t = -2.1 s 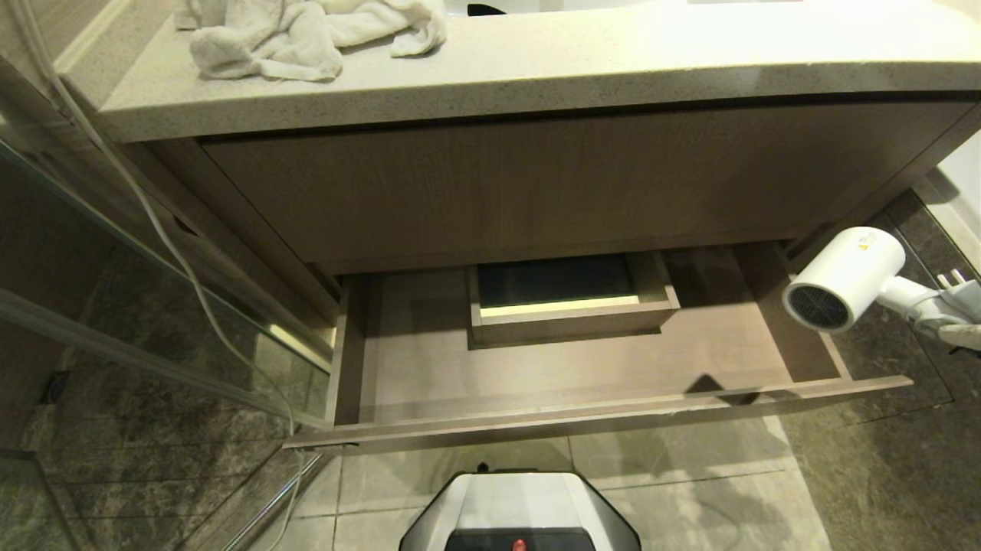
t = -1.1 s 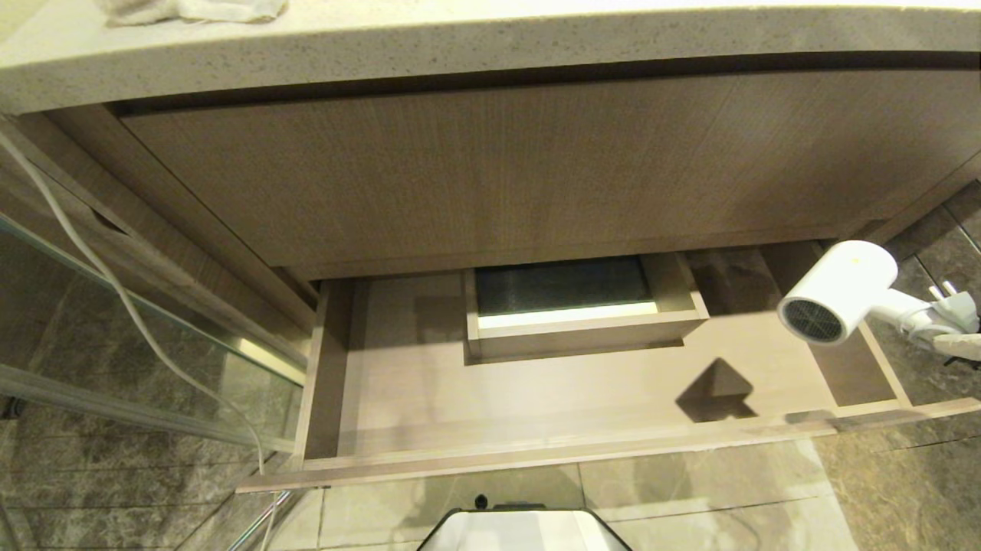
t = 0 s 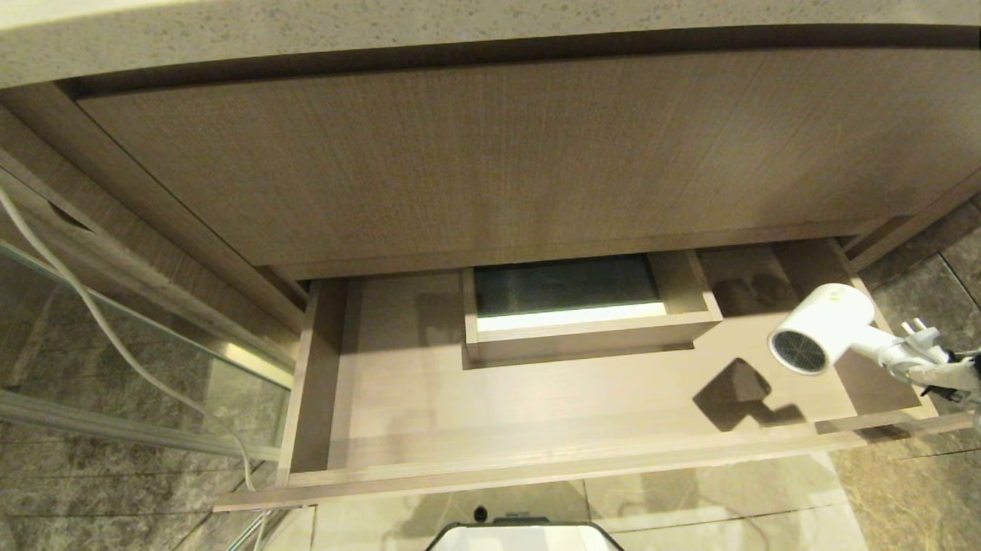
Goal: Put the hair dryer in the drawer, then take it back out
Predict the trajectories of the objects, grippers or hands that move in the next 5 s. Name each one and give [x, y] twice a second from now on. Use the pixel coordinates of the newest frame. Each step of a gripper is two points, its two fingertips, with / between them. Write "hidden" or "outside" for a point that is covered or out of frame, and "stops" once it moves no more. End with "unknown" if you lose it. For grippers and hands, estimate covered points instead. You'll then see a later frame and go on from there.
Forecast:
white hair dryer: [848, 335] [826, 333] [799, 328] [768, 317] [765, 321] [763, 323] [763, 323] [763, 323] [763, 323] [761, 318] [759, 314]
robot's right gripper: [914, 378]/[942, 366] [888, 378]/[912, 370] [839, 350]/[859, 344] [801, 341]/[819, 332] [789, 343]/[816, 330] [817, 339]/[852, 325] [899, 361]/[901, 361] [940, 481]/[942, 480] [928, 481]/[929, 480] [911, 474]/[912, 473] [887, 406]/[889, 405]

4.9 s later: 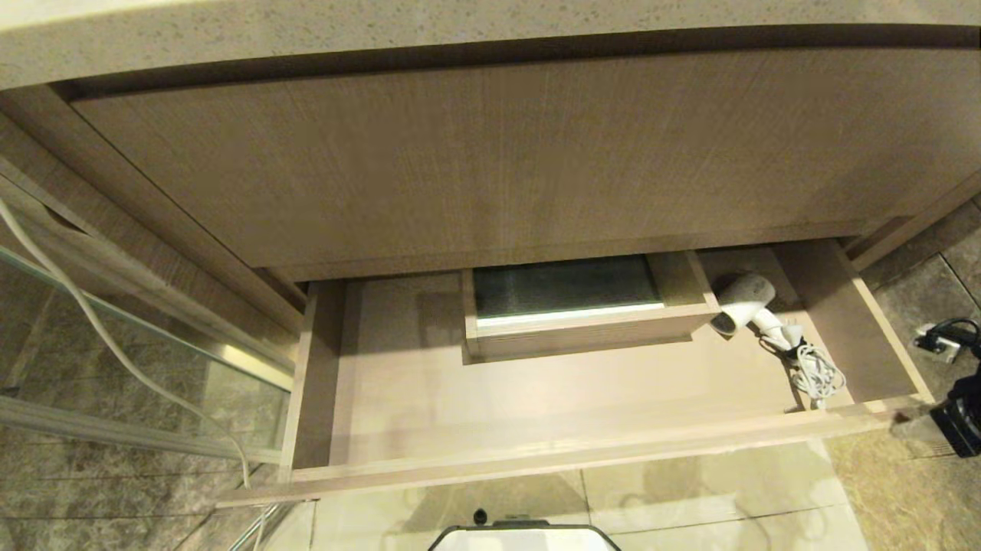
wooden drawer: [596, 361] [588, 333] [580, 304] [573, 281] stops
robot's right gripper: [891, 431]/[892, 430] [906, 320]/[908, 320] [937, 350]/[938, 350] [953, 401]/[955, 401] [943, 486]/[946, 485] outside outside outside outside stops

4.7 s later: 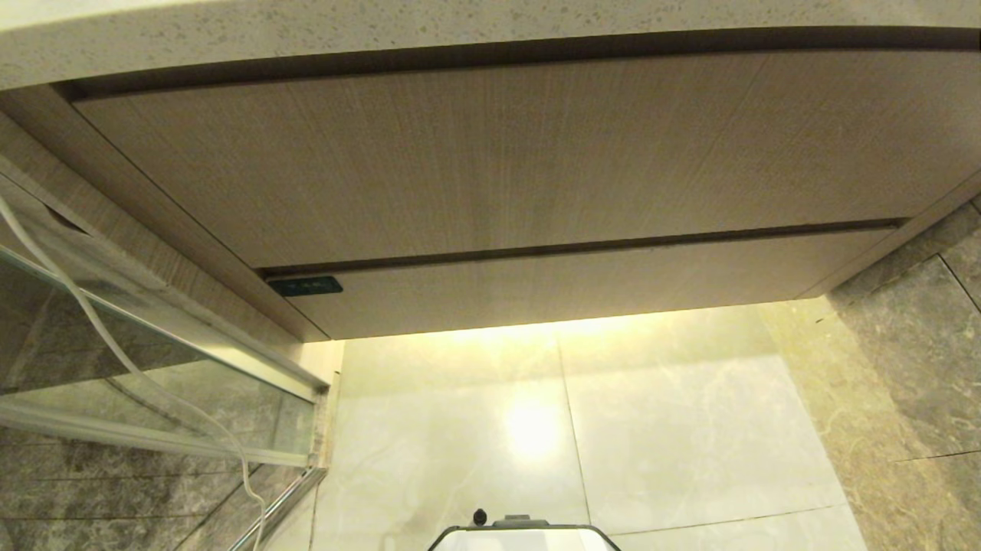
robot's right gripper: outside outside outside outside outside outside outside [941, 421]/[943, 419] [850, 436]/[851, 433] [762, 424]/[775, 389] [696, 382]/[721, 325]

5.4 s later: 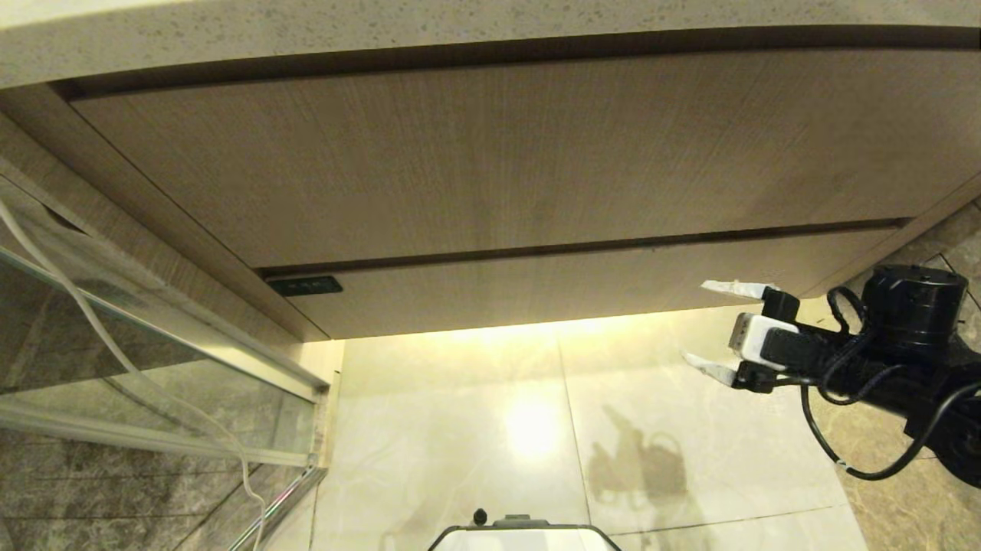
wooden drawer: [570, 274] [570, 274] [570, 274] [570, 274] [570, 274] [570, 274] [571, 277] [574, 285] [578, 297] [581, 308] [583, 315]
robot's right gripper: [681, 359]/[703, 290] [671, 339]/[693, 269] [663, 320]/[684, 253] [657, 311]/[678, 247] [657, 303]/[680, 242] [660, 295]/[683, 236] [678, 315]/[698, 258] [696, 336]/[714, 278] [704, 352]/[721, 294] [716, 372]/[731, 309] [739, 383]/[756, 313]

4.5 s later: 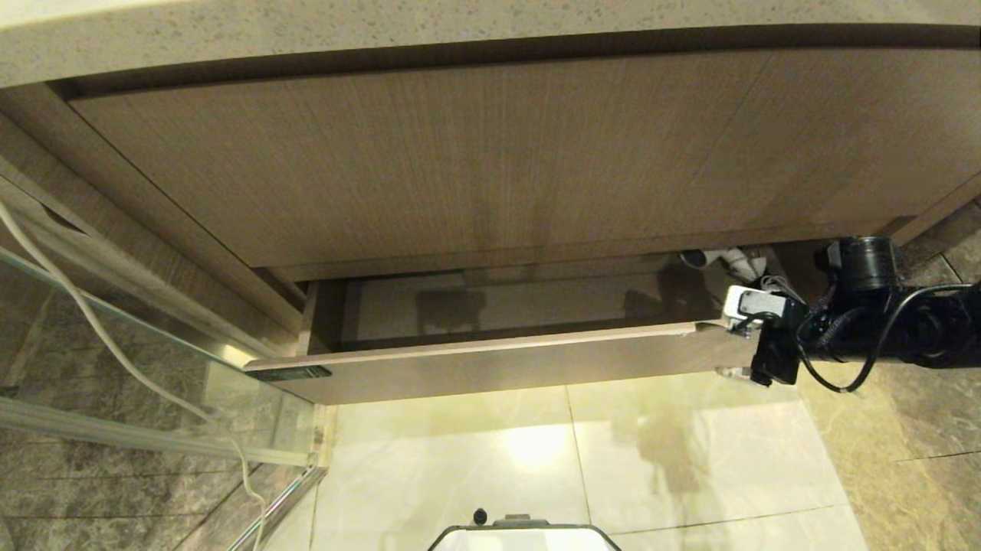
white hair dryer: [725, 256] [729, 263] [735, 275] [748, 293] [760, 315] [770, 337] [774, 347] stops
wooden drawer: [581, 309] [583, 315] [586, 326] [590, 342] [596, 363] [601, 387] [604, 398] stops
robot's right gripper: [717, 374]/[733, 310] [741, 384]/[758, 313] [810, 363]/[827, 329] [910, 367]/[912, 366] [853, 340]/[883, 329] [793, 351]/[832, 332] [790, 378]/[822, 347] [782, 384]/[814, 352] [767, 382]/[798, 351] [759, 388]/[789, 358] [758, 385]/[789, 357]

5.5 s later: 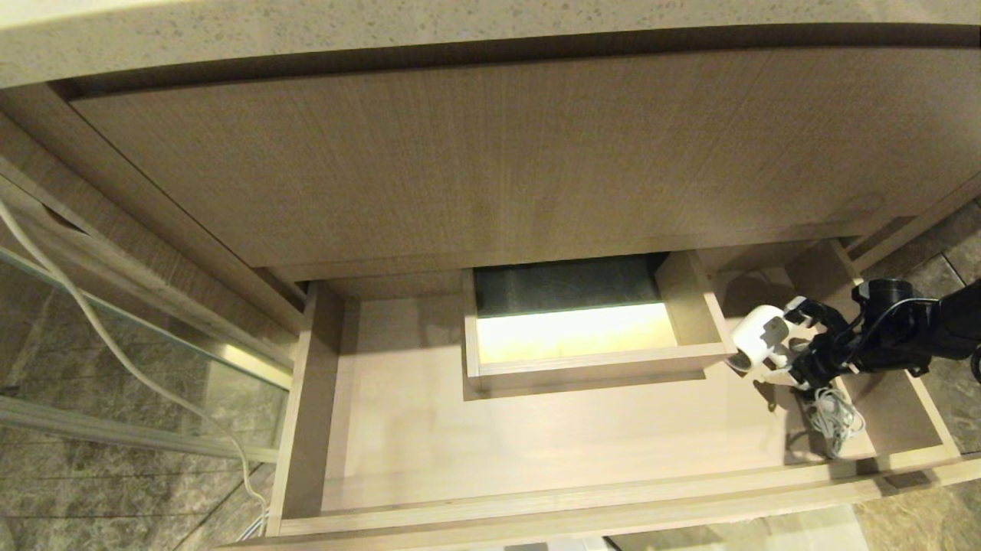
white hair dryer: [774, 347] [774, 347] [773, 348] [771, 350] [779, 337] [787, 327] [795, 317] [808, 303] [833, 297] [869, 296] [914, 289]
robot's right gripper: [765, 381]/[796, 351] [765, 384]/[797, 353] [769, 383]/[787, 365] [774, 378]/[787, 366] [788, 360]/[801, 348] [800, 354]/[814, 341] [809, 343]/[822, 330] [822, 330]/[837, 316] [848, 334]/[864, 319] [892, 337]/[912, 320] [938, 338]/[962, 319]

